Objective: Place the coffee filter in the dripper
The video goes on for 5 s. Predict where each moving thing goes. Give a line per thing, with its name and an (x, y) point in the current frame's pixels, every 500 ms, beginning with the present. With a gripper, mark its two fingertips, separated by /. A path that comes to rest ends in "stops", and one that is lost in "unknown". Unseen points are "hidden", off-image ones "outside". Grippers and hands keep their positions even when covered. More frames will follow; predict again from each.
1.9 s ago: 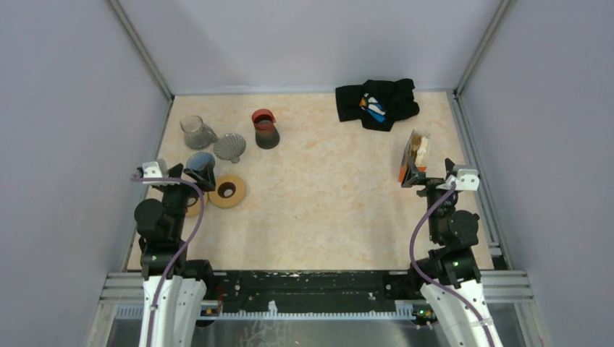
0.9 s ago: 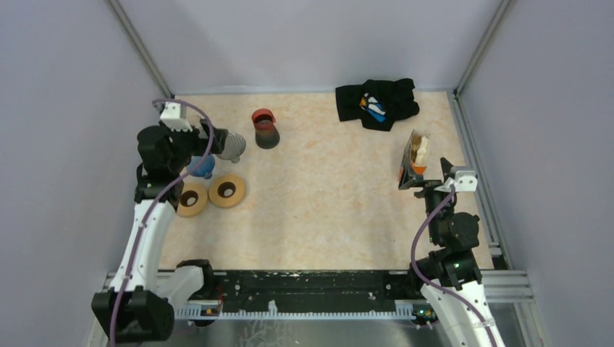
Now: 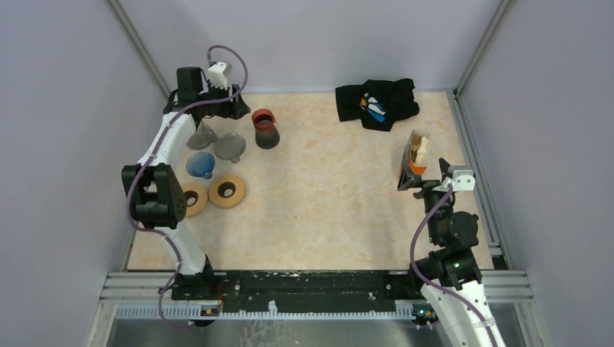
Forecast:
dark carafe with red rim: (266, 128) (266, 128) (278, 140) (291, 152) (301, 164) (311, 175) (319, 184) stops
robot's left gripper: (236, 106)/(250, 110) (252, 113)/(260, 115) (261, 116)/(261, 116) (279, 132)/(279, 132) (296, 155)/(296, 155) (310, 168)/(310, 168) (307, 169)/(311, 169) (294, 163)/(313, 163) (257, 170)/(283, 168) (226, 182)/(252, 177) (227, 188)/(249, 184)

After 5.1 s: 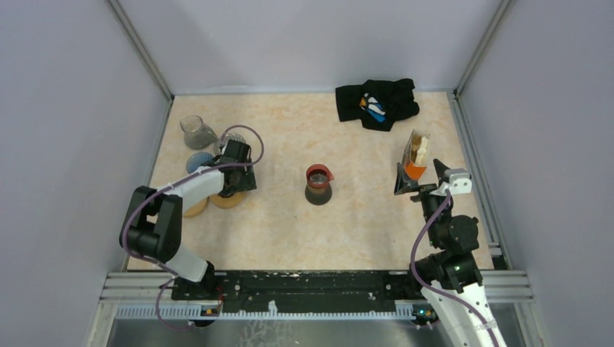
wooden ring holder: (226, 191) (228, 193) (238, 191) (256, 177) (282, 166) (304, 167) (313, 171) stops
robot's left gripper: (228, 191)/(249, 187) (235, 192)/(247, 190) (243, 194)/(254, 192) (264, 172)/(276, 172) (292, 164)/(305, 167) (314, 167)/(326, 172) (322, 173)/(333, 179) (324, 175)/(335, 182) (324, 176)/(337, 184) (321, 171)/(340, 182) (296, 164)/(322, 176)

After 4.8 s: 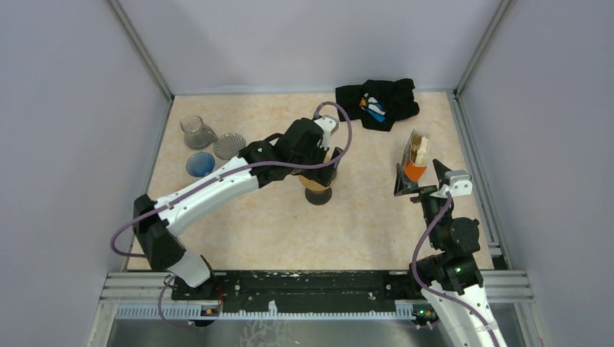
robot's left gripper: (311, 163)/(335, 175) (268, 158)/(294, 166) (245, 149)/(272, 155) (239, 139)/(265, 143) (239, 146)/(264, 150) stops
robot's right gripper: (399, 163)/(433, 158) (394, 163)/(428, 159) (395, 149)/(428, 148) (404, 141)/(432, 144) (412, 126)/(429, 127) (415, 130)/(422, 130) (416, 133)/(422, 133) (418, 134)/(424, 134) stops

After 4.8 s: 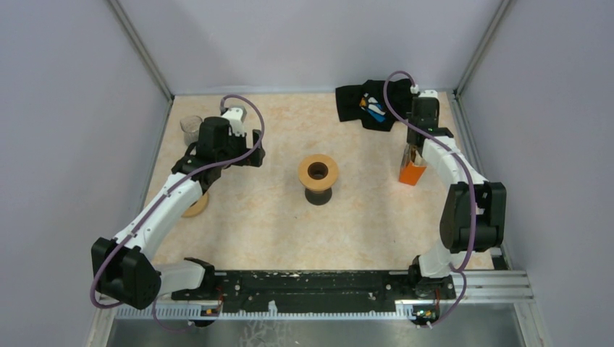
robot's right gripper: (418, 137)/(420, 137) (420, 137)/(422, 137) (422, 137)/(422, 137) (422, 138)/(423, 138) (424, 128)/(425, 128) stops

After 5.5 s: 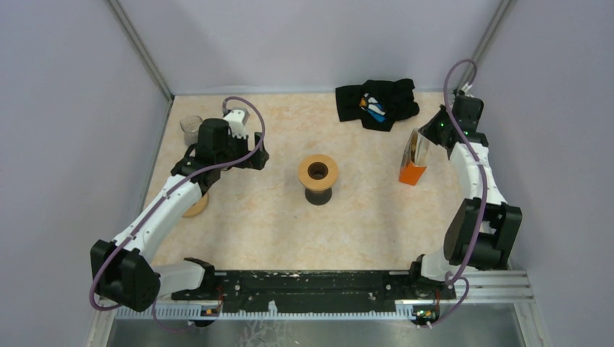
white paper coffee filter: (420, 149) (419, 146) (415, 140) (406, 135) (402, 139) (421, 142) (421, 145) (420, 147) stops
robot's left gripper: (243, 151)/(267, 155) (244, 152)/(269, 156) (248, 151)/(271, 156) (257, 148)/(279, 156) (254, 150)/(276, 155) (244, 154)/(268, 159) stops
robot's right gripper: (421, 130)/(421, 130) (422, 126)/(422, 126) (424, 116)/(424, 117) (413, 117)/(413, 117) (417, 123)/(418, 123) (433, 121)/(434, 121) (436, 123)/(436, 123) (434, 123)/(434, 123) (426, 128)/(426, 128) (424, 128)/(428, 128) (422, 124)/(437, 127)

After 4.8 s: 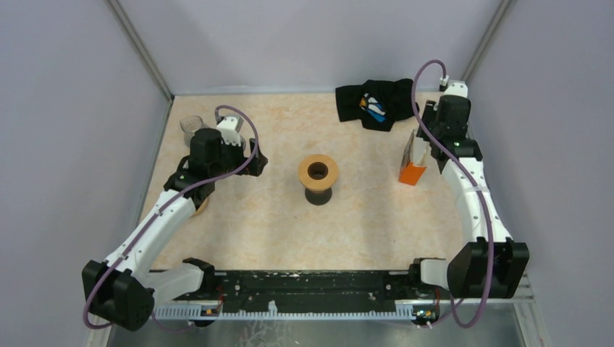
clear ribbed glass dripper: (229, 147) (229, 147) (229, 147) (229, 147) (231, 147) (234, 147) (247, 145) (261, 144) (280, 143) (300, 146) (309, 152)
robot's left gripper: (241, 155)/(266, 159) (235, 156)/(260, 156) (214, 162)/(237, 152) (200, 147)/(220, 136) (210, 143)/(221, 139) (221, 148)/(223, 147) (232, 146)/(232, 146) (243, 140)/(243, 140) (274, 141)/(274, 141) (291, 142)/(291, 142) (303, 149)/(303, 149)
robot's right gripper: (423, 125)/(433, 127) (421, 124)/(443, 129) (408, 140)/(433, 145) (399, 149)/(427, 151) (400, 149)/(429, 151) (401, 149)/(430, 151) (399, 150)/(427, 151) (381, 147)/(407, 145) (365, 149)/(385, 147) (350, 151)/(368, 150) (336, 152)/(352, 152)

